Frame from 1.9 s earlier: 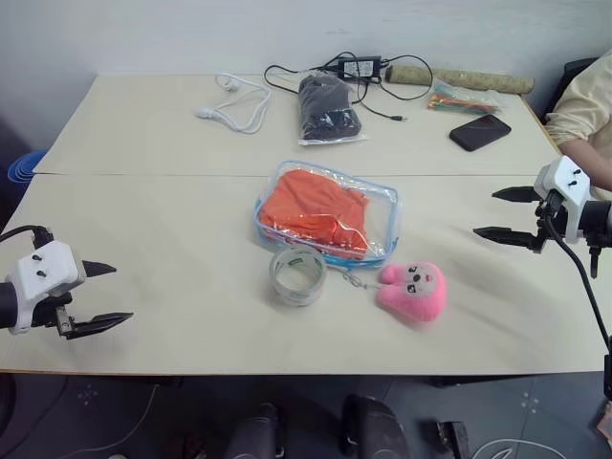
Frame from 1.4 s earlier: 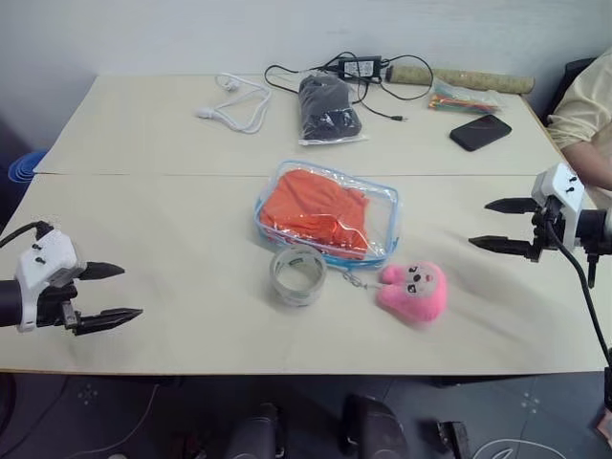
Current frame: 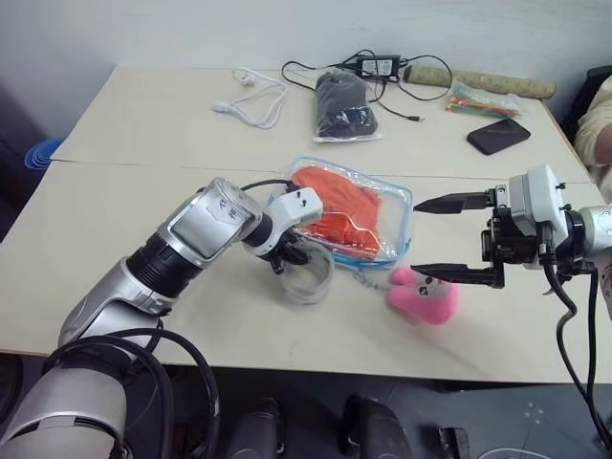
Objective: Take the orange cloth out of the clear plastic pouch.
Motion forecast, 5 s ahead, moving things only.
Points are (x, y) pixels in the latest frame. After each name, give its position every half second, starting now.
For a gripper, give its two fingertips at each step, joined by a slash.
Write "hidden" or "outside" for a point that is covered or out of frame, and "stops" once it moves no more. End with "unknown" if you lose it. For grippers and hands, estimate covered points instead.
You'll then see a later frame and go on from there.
roll of clear tape: (305, 273) (239, 275) (98, 269) (87, 273) (87, 274) (89, 273) (90, 272) (91, 271) (93, 271) hidden (91, 273)
clear plastic pouch with blue trim: (342, 213) (338, 213) (341, 214) (335, 213) (334, 213) (338, 213) (332, 218) (325, 224) (318, 229) stops
orange cloth: (330, 210) (325, 211) (328, 211) (322, 211) (321, 211) (325, 211) (320, 215) (313, 221) (306, 228) stops
left gripper: (310, 257)/(296, 265) (239, 258)/(233, 266) (79, 256)/(81, 271) (26, 228)/(67, 241) (204, 207)/(210, 247) (279, 203)/(278, 240) (285, 214)/(285, 247) (284, 227)/(283, 259) (283, 241)/(282, 271) (247, 242)/(253, 292) (242, 227)/(257, 277)
right gripper: (413, 208)/(410, 268) (396, 207)/(395, 266) (360, 212)/(365, 271) (360, 213)/(364, 270) (378, 206)/(376, 261) (391, 207)/(383, 261) (393, 214)/(386, 267) (394, 222)/(387, 275) (394, 230)/(389, 282) (426, 247)/(418, 291) (432, 280)/(426, 296)

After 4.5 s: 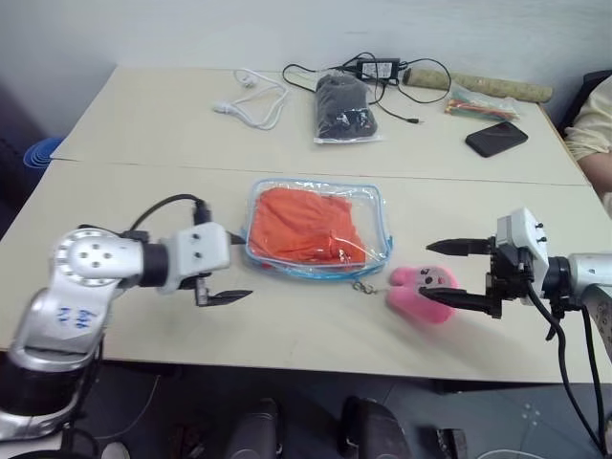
pink plush keychain: (424, 294) (421, 295) (414, 277) (330, 308) (316, 312) (314, 308) (306, 304) (281, 298) (184, 268) (194, 276) (211, 276)
left gripper: (247, 242)/(253, 292) (242, 227)/(257, 277) (244, 229)/(258, 280) (257, 235)/(269, 286) (282, 252)/(290, 303) (314, 274)/(312, 322) (304, 287)/(302, 314) (277, 295)/(277, 304) (182, 262)/(185, 270) (174, 261)/(202, 283) (234, 220)/(247, 269)
right gripper: (426, 247)/(418, 291) (432, 280)/(426, 296) (424, 269)/(419, 278) (338, 297)/(337, 309) (325, 283)/(328, 325) (356, 248)/(358, 299) (362, 252)/(365, 277) (369, 255)/(374, 260) (377, 257)/(382, 263) (391, 235)/(393, 279) (414, 254)/(420, 298)

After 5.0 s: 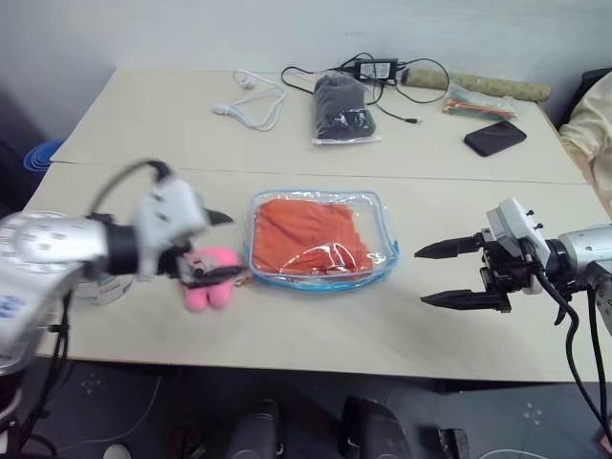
clear plastic pouch with blue trim: (320, 240) (323, 241) (327, 238) (328, 237) (331, 234) (333, 231) (332, 229) (332, 227) (328, 227) (329, 233) (330, 239)
orange cloth: (309, 238) (312, 238) (316, 237) (317, 235) (318, 234) (320, 234) (323, 236) (327, 238) (354, 258) (403, 247) (452, 236)
pink plush keychain: (211, 276) (211, 275) (216, 277) (220, 274) (225, 270) (227, 269) (230, 270) (234, 270) (235, 270) (229, 272) (223, 274)
left gripper: (234, 220)/(247, 269) (278, 245)/(277, 284) (291, 258)/(290, 263) (291, 241)/(292, 246) (302, 243)/(303, 248) (307, 242)/(308, 247) (306, 239)/(307, 243) (305, 235)/(306, 240) (290, 235)/(294, 245) (272, 234)/(283, 257) (253, 233)/(272, 269)
right gripper: (414, 254)/(420, 298) (412, 263)/(416, 307) (412, 271)/(415, 315) (353, 270)/(353, 274) (358, 248)/(341, 272) (354, 241)/(334, 268) (343, 241)/(333, 258) (333, 241)/(333, 248) (365, 264)/(367, 270) (418, 262)/(413, 284) (471, 261)/(460, 298)

